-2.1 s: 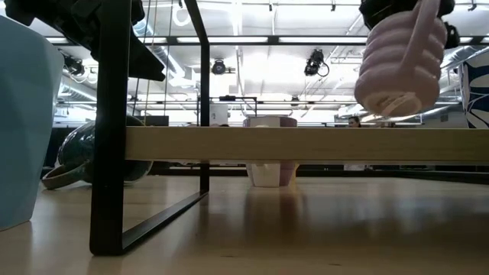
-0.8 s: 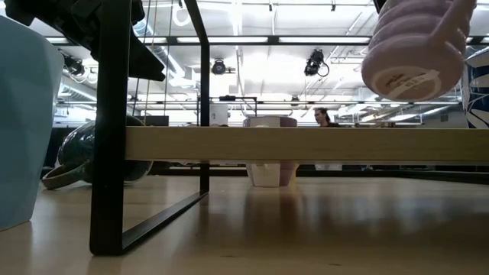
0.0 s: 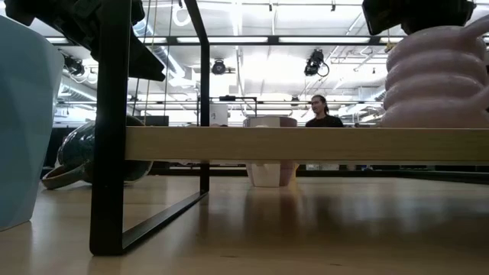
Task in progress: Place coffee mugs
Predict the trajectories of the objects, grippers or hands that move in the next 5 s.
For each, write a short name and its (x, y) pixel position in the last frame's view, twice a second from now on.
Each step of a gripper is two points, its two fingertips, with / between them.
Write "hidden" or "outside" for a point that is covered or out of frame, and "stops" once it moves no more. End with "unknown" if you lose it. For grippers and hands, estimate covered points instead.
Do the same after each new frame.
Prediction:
pink ribbed mug: (437, 82) (442, 86) (444, 91) stops
robot's left gripper: (165, 78)/(163, 69) (165, 78)/(163, 69) (165, 78)/(163, 69) (165, 78)/(163, 69) (165, 78)/(163, 69) (165, 78)/(163, 69) (165, 78)/(163, 69) (178, 39)/(178, 24) (181, 37)/(184, 26) (144, 91)/(149, 91) (137, 105)/(142, 108)
robot's right gripper: (433, 73)/(433, 74) (436, 75)/(436, 76) (436, 74)/(436, 77) (436, 73)/(436, 78) (437, 71)/(436, 79) (437, 71)/(436, 80) (433, 56)/(432, 67) (403, 40)/(403, 51) (371, 35)/(372, 47) stops

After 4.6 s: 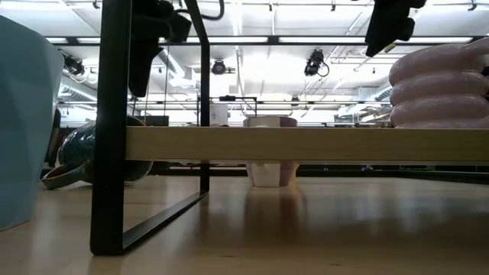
teal speckled mug: (102, 151) (102, 151) (100, 152) (89, 151) (82, 148) (76, 144) (74, 143) (87, 137) (146, 128) (179, 132) (212, 128)
robot's left gripper: (136, 97)/(141, 98) (138, 106)/(144, 109) (135, 122)/(140, 128) (121, 127)/(123, 136) (107, 126)/(107, 132) (103, 125)/(103, 128) (102, 124)/(101, 127) (114, 113)/(114, 114) (151, 106)/(152, 106) (186, 110)/(188, 110) (205, 111)/(207, 111)

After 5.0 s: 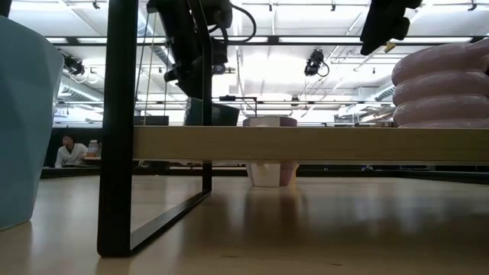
teal speckled mug: (212, 128) (222, 126) (225, 134) (225, 143) (225, 150) (225, 150) (225, 150) (234, 129) (257, 76) (279, 23) (296, 3)
robot's left gripper: (205, 111)/(207, 111) (215, 109)/(217, 109) (219, 121)/(222, 121) (221, 133)/(223, 133) (220, 134)/(223, 134) (218, 135)/(224, 134) (217, 141)/(221, 140) (218, 135)/(220, 135) (235, 89)/(236, 89) (268, 17)/(270, 15) outside
robot's right gripper: (365, 33)/(366, 45) (363, 34)/(365, 46) (363, 34)/(365, 46) (362, 33)/(364, 45) (362, 33)/(364, 45) (362, 33)/(364, 45) (362, 33)/(363, 45) (361, 33)/(363, 45) (367, 24)/(368, 37) outside/(376, 14) outside/(374, 15)

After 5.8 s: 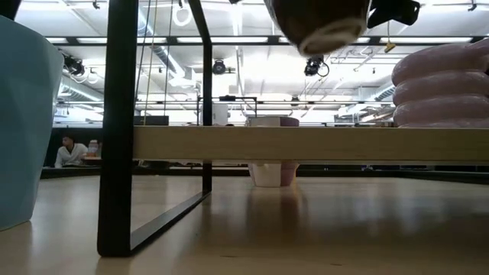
teal speckled mug: (319, 6) (335, 40) (351, 75) (352, 75) (360, 76) stops
robot's left gripper: outside (313, 50)/(315, 47) (328, 81)/(331, 78) (331, 83)/(335, 80) (336, 81)/(342, 77) (333, 84)/(344, 76) (322, 50)/(331, 39) outside outside outside outside
robot's right gripper: (369, 1)/(370, 17) (368, 4)/(369, 20) (367, 3)/(368, 19) (367, 3)/(368, 18) (367, 3)/(368, 18) (367, 3)/(368, 18) outside/(369, 15) outside outside outside outside

